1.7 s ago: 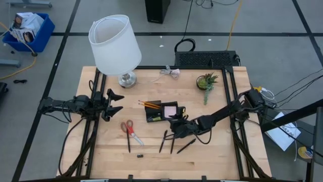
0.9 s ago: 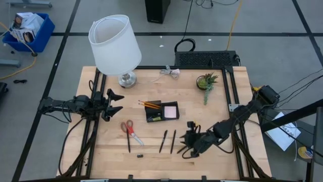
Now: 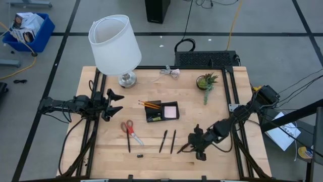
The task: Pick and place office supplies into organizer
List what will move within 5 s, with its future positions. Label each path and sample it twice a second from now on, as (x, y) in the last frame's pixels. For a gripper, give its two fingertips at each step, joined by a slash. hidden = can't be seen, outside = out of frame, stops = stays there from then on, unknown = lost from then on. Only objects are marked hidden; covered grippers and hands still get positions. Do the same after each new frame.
robot's left gripper: (124, 97)/(123, 107) (124, 97)/(123, 107) (124, 97)/(123, 107) (125, 101)/(122, 110) (130, 108)/(127, 115) (131, 115)/(128, 121) (130, 123)/(128, 132) (135, 129)/(133, 140) (129, 131)/(125, 142) (126, 125)/(121, 135) (129, 137)/(123, 146)
robot's right gripper: (191, 152)/(191, 149) (188, 152)/(188, 149) (192, 143)/(191, 140) (200, 128)/(199, 126) (199, 123)/(199, 121) (198, 121)/(198, 119) stops

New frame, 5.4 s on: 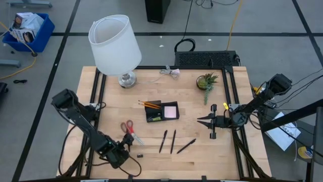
black pen: (128, 141) (128, 141) (128, 141) (128, 141) (127, 141) hidden hidden hidden hidden (147, 117) (153, 109)
robot's left gripper: (132, 144)/(125, 152) (133, 144)/(125, 150) (134, 143)/(125, 149) (132, 145)/(125, 150) (132, 147)/(129, 150) (132, 147)/(131, 148) (133, 144)/(133, 145) (139, 140)/(138, 141) (144, 126)/(144, 128) (151, 110)/(152, 113) (157, 98)/(158, 100)

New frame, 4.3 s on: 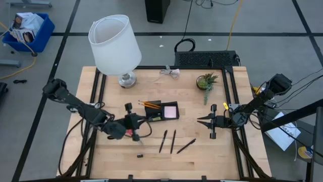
black pen: (145, 121) (151, 112) (156, 104) stops
robot's left gripper: (148, 116)/(148, 118) (155, 102)/(155, 103) (160, 96)/(161, 98) (160, 98)/(161, 99) (159, 98)/(161, 102) (152, 113)/(153, 119) (142, 125)/(141, 131) (126, 127)/(126, 133) (123, 127)/(122, 133) (124, 127)/(123, 133) (125, 127)/(126, 133)

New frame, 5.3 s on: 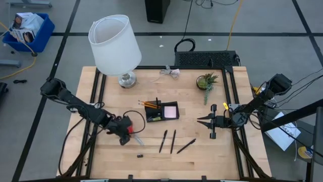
robot's left gripper: (129, 132)/(131, 136) (138, 132)/(138, 138) (137, 137)/(135, 143) (125, 127)/(125, 133) (124, 127)/(123, 133) (125, 127)/(124, 133) (129, 126)/(128, 131) (129, 129)/(129, 130) (128, 128)/(127, 133) (130, 130)/(130, 132) (132, 131)/(132, 132)

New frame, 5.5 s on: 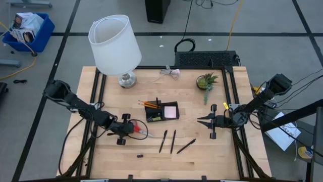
red-handled scissors: (138, 129) (140, 130) (142, 132) (143, 135) (144, 136) (145, 136) (145, 136) (145, 136) (145, 135) (144, 138) (148, 141)
robot's left gripper: (133, 131)/(133, 132) (136, 132)/(136, 133) (138, 134)/(138, 135) (139, 138)/(139, 138) (139, 138)/(139, 138) (137, 140)/(136, 141) (136, 134)/(135, 140) (136, 134)/(134, 139) (136, 137)/(136, 138) (134, 140)/(134, 141) (139, 143)/(139, 144)
robot's right gripper: (198, 121)/(198, 119) (197, 115)/(197, 114) (185, 116)/(186, 114) (164, 128)/(166, 125) (151, 133)/(154, 130) (149, 138)/(151, 135) (149, 141)/(150, 137) (149, 141)/(150, 136) (152, 145)/(152, 140) (153, 141)/(153, 136) (150, 133)/(152, 129)

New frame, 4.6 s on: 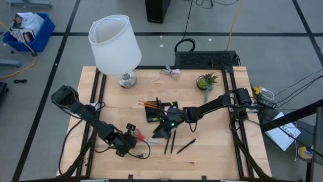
red-handled scissors: (144, 139) (149, 142) (151, 140) (153, 138) (155, 137) (156, 135) (153, 125) (150, 114) (151, 102) (150, 98) (149, 97)
robot's left gripper: (135, 141)/(134, 141) (140, 144)/(140, 144) (143, 142)/(143, 142) (145, 139)/(145, 139) (147, 138)/(147, 138) (147, 138)/(147, 140) (145, 150)/(145, 152) (134, 142)/(134, 144) (135, 136)/(134, 139) stops
robot's right gripper: (152, 138)/(153, 133) (149, 133)/(152, 129) (147, 133)/(149, 129) (147, 133)/(149, 130) (148, 132)/(149, 131) (148, 131)/(149, 131) (147, 127)/(147, 127) (145, 115)/(145, 114) (149, 97)/(149, 96) (146, 92)/(147, 91) (145, 94)/(145, 92)

